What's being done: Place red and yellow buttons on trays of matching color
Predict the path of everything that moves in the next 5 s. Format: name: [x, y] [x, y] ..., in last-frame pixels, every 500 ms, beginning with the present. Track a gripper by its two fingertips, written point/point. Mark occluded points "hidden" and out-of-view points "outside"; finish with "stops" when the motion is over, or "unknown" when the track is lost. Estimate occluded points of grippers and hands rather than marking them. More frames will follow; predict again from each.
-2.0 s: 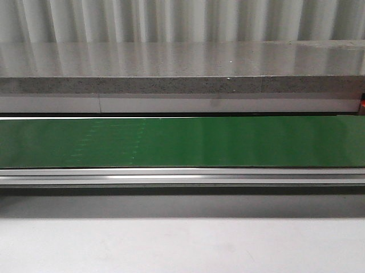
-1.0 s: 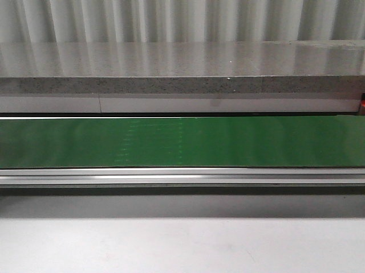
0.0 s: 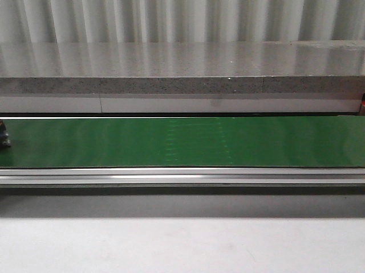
red mushroom push button: [2, 133] [17, 127] [31, 121] [52, 120] [75, 120] [99, 119] [123, 119] [146, 119] [171, 119] [195, 118] [221, 118]

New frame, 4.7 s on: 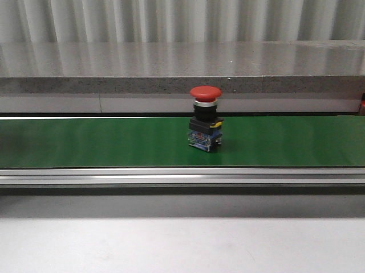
red mushroom push button: [205, 118] [231, 118] [255, 118] [279, 118] [304, 118] [329, 118] [354, 118] hidden hidden hidden hidden
yellow mushroom push button: hidden [3, 116] [17, 115] [36, 115] [58, 115] [81, 114] [105, 114] [128, 114] [151, 114] [174, 114] [196, 114]
robot's right gripper: outside outside outside outside outside outside [353, 99]/outside outside outside outside outside

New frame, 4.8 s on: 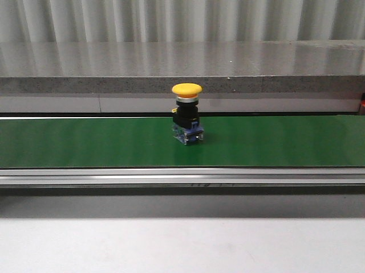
yellow mushroom push button: [188, 114] [209, 114] [232, 114] [255, 113] [279, 113] [305, 107] [323, 98] hidden hidden hidden hidden
robot's right gripper: outside outside outside [321, 96]/[359, 92] [285, 104]/[322, 100] [289, 110]/[309, 108] outside outside stops

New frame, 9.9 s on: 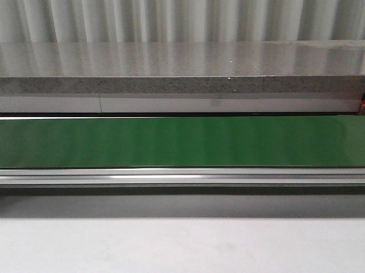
red mushroom push button: hidden hidden hidden hidden [2, 129] [6, 120] [21, 116] [42, 116] [66, 116] [89, 115] [111, 115]

